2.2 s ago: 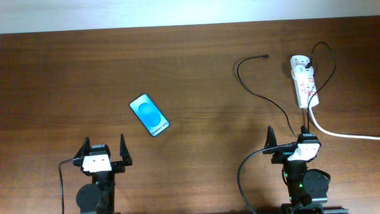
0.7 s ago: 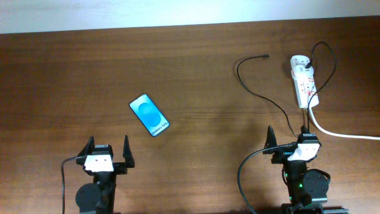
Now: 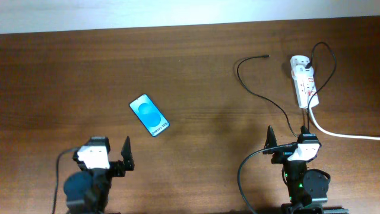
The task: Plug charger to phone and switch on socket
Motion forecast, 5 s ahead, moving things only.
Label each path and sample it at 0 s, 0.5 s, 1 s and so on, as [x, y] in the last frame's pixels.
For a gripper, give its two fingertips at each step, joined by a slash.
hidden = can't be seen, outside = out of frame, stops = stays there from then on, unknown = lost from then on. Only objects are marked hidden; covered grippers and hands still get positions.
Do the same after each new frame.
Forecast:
blue-screen smartphone: [150, 115] [150, 115] [150, 115] [150, 115] [150, 115] [150, 115] [150, 115] [148, 116] [148, 117] [167, 122] [177, 121]
robot's left gripper: [95, 139]/[128, 138] [119, 103]/[150, 104] [119, 102]/[147, 86] [132, 112]/[156, 99] [138, 115]/[160, 102] [138, 122]/[160, 109] [140, 124]/[162, 110] [140, 124]/[161, 109] [142, 123]/[158, 111] [164, 133]/[180, 121] [182, 125]/[194, 109]

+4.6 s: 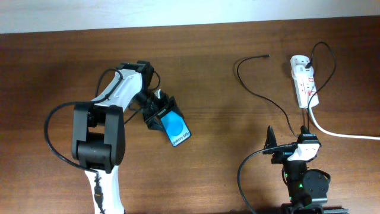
blue-screen smartphone: [172, 124] [178, 120] [185, 116] [189, 114] [190, 113] [191, 112] stops
robot's left gripper: [168, 129]/[184, 116] [185, 124]/[196, 107] [189, 121]/[198, 102] [189, 121]/[198, 102] [190, 119]/[198, 100] [191, 119]/[199, 100] [191, 119]/[199, 100] [191, 119]/[199, 100] [191, 119]/[199, 100] [191, 119]/[199, 100] [190, 120]/[199, 95]
robot's right gripper: [270, 127]/[302, 127] [270, 127]/[301, 127] [270, 127]/[302, 127] [270, 127]/[301, 127] [256, 131]/[267, 130] [266, 129]/[288, 136] [212, 134]/[238, 134] [191, 122]/[218, 121] [185, 116]/[211, 115] [188, 113]/[201, 112] [192, 113]/[194, 113]

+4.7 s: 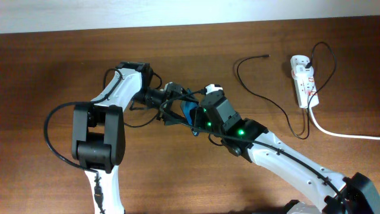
blue-screen smartphone: [191, 112] [194, 110] [198, 108] [198, 102] [197, 95] [184, 108] [183, 108] [179, 109] [178, 116] [175, 119] [173, 118]
robot's left gripper: [191, 119]/[199, 100] [178, 103]/[188, 80] [89, 97]/[118, 94] [104, 113]/[124, 98] [181, 119]/[180, 97] [179, 110]/[177, 98] [178, 108]/[176, 97] [180, 104]/[180, 100] [171, 107]/[171, 107] [176, 113]/[176, 112] [176, 114]/[176, 114]
robot's right gripper: [191, 112]/[197, 112] [194, 113]/[194, 113] [198, 109]/[199, 109] [199, 109]/[199, 109] [199, 95]/[199, 95] [185, 109]/[185, 109] [183, 109]/[183, 109] [179, 110]/[179, 110] [200, 88]/[219, 100] [247, 49]/[263, 64] [255, 55]/[255, 56]

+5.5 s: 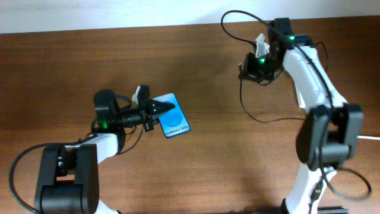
blue-screen smartphone: [171, 115] [168, 108] [178, 102] [177, 96] [176, 95] stops
black charger cable: [290, 118] [291, 121] [283, 118] [279, 119] [279, 119] [278, 119] stops
robot's left gripper: [175, 108]/[175, 108] [165, 99]/[165, 99] [183, 88]/[183, 88] [182, 87]/[182, 87] [180, 86]/[180, 86] stops
robot's right gripper: [240, 77]/[240, 77] [243, 124]/[243, 124] [197, 144]/[197, 143] [193, 140]/[193, 140] [192, 140]/[192, 140] [192, 139]/[192, 139] [191, 139]/[191, 139] [191, 139]/[191, 139] [191, 138]/[191, 138] [189, 140]/[189, 140] [189, 140]/[189, 140]

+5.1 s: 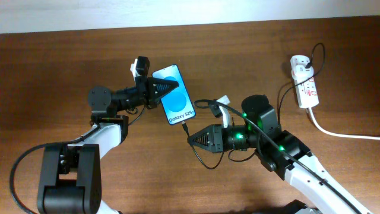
blue-screen smartphone: [174, 95] [173, 93] [171, 92] [171, 92] [167, 89] [138, 83] [140, 86] [141, 88] [149, 91] [162, 89] [163, 87]
black charger cable: [275, 119] [275, 119] [276, 118] [278, 116] [281, 120] [289, 131] [289, 133] [289, 133] [286, 127] [280, 117] [284, 119]
robot's left gripper: [179, 85]/[179, 85] [178, 85]/[178, 84] [176, 83]/[176, 83] [176, 84]/[175, 84] [181, 83]/[181, 83] [141, 74]/[141, 74] [143, 77]/[143, 76] [144, 79]/[144, 79] [146, 82]/[146, 82] [168, 79]/[168, 78] [167, 76]/[167, 76]
robot's right gripper: [189, 140]/[189, 140] [190, 138]/[190, 138] [188, 135]/[188, 135] [188, 123]/[189, 123] [182, 125]/[182, 125] [213, 147]/[214, 147] [213, 158]/[222, 157] [213, 153]/[216, 153] [207, 140]/[207, 141] [197, 134]/[197, 134] [188, 126]/[188, 126]

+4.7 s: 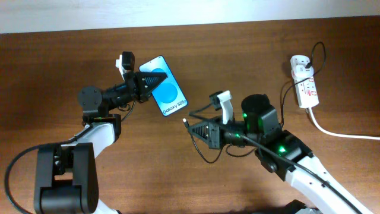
blue-screen smartphone: [163, 86] [163, 87] [164, 88] [164, 89] [164, 90] [174, 98] [176, 100] stops
black charger cable: [278, 117] [288, 121] [290, 133] [291, 136] [280, 118] [275, 119] stops
robot's left gripper: [167, 76]/[167, 76] [167, 78]/[167, 78] [168, 79]/[168, 79] [168, 79]/[168, 79] [169, 81]/[169, 81] [182, 91]/[182, 91] stops
robot's right gripper: [189, 129]/[190, 129] [219, 145]/[220, 145] [219, 151]/[235, 151] [220, 161]/[226, 161] [210, 138]/[210, 138] [188, 150]/[188, 150] [185, 150]/[185, 150] stops

